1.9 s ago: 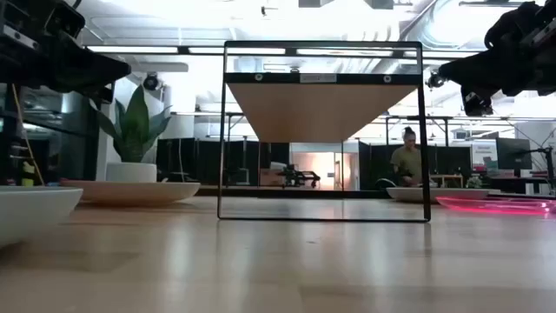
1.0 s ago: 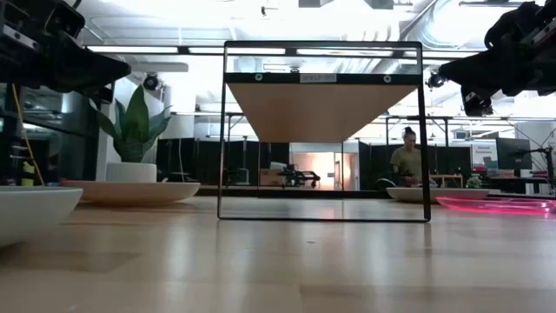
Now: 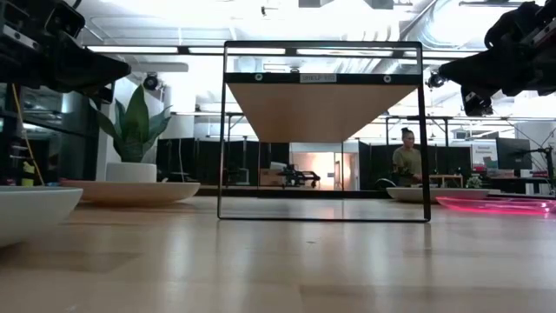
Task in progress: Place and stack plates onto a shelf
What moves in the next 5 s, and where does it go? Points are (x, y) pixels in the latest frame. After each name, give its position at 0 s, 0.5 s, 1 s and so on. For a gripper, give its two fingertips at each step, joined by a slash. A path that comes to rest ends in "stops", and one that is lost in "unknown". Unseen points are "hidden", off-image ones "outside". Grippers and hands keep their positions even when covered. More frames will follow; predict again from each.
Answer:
robot's right gripper: (438, 74)/(438, 74) (438, 74)/(438, 74) (438, 74)/(438, 74) (438, 73)/(438, 73) (438, 74)/(438, 74) (436, 66)/(436, 66) (435, 26)/(435, 26) (415, 103)/(418, 106) (462, 152)/(484, 154) (466, 175)/(487, 177) (467, 188)/(488, 189)

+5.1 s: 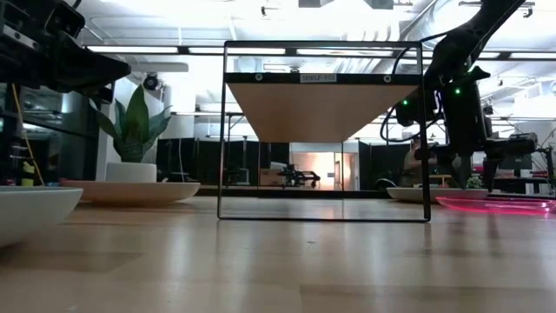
white plate: (437, 194) (444, 185) (451, 176) (433, 190) (428, 190) (427, 195) stops
robot's right gripper: (468, 189)/(489, 189) (477, 189)/(484, 189) (498, 205)/(505, 205) (480, 199)/(487, 199) (476, 199)/(483, 198) (476, 194)/(483, 194) (473, 169)/(479, 169) (467, 170)/(474, 171) (479, 175)/(489, 176) (473, 188)/(492, 190) (475, 200)/(482, 200)

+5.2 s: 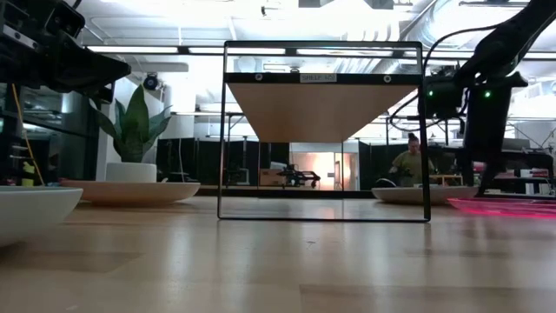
robot's right gripper: (475, 195)/(476, 195) (465, 147)/(465, 147) (387, 72)/(387, 72) (345, 106)/(345, 106) (349, 113)/(349, 113) (348, 113)/(348, 113) (341, 109)/(350, 114) (375, 93)/(384, 97) (447, 97)/(454, 99) (497, 177)/(513, 180) (512, 202)/(513, 202)

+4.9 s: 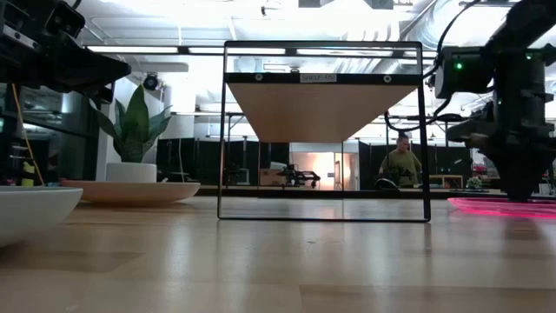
translucent pink plate: (511, 207) (486, 206) (460, 204) (460, 204) (460, 204) (460, 204) (449, 202) (416, 203) stops
robot's right gripper: (515, 199)/(518, 199) (484, 203)/(484, 204) (435, 201)/(435, 201) (445, 163)/(446, 163) (487, 188)/(509, 189) (485, 205)/(504, 208) (486, 198)/(486, 199) (466, 163)/(466, 163) (453, 174)/(457, 176) (435, 189)/(450, 199) (438, 199)/(453, 208)

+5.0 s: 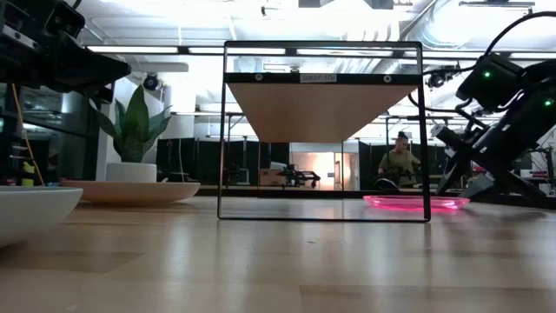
translucent pink plate: (416, 203) (397, 193) (381, 168) (407, 142) (397, 103) (346, 62) (333, 75) hidden hidden hidden hidden
robot's right gripper: (438, 198)/(453, 208) (445, 209)/(446, 209) (418, 171)/(418, 171) (459, 160)/(459, 160) (444, 55)/(444, 55) (379, 68)/(379, 68) (356, 90)/(356, 90) (351, 97)/(351, 97) (351, 88)/(353, 91) (373, 72)/(381, 84) outside/(392, 13)

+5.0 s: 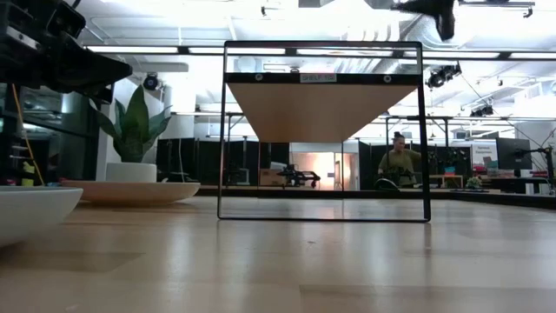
robot's left gripper: (131, 71)/(131, 71) (140, 73)/(140, 73) outside (61, 55)/(37, 34) (59, 163)/(21, 153) (62, 211)/(26, 206) (43, 207)/(5, 200) (38, 209)/outside (15, 221)/outside outside outside
robot's right gripper: outside/(391, 8) outside outside outside outside/(387, 8) outside/(389, 14) (388, 5)/(390, 19) stops

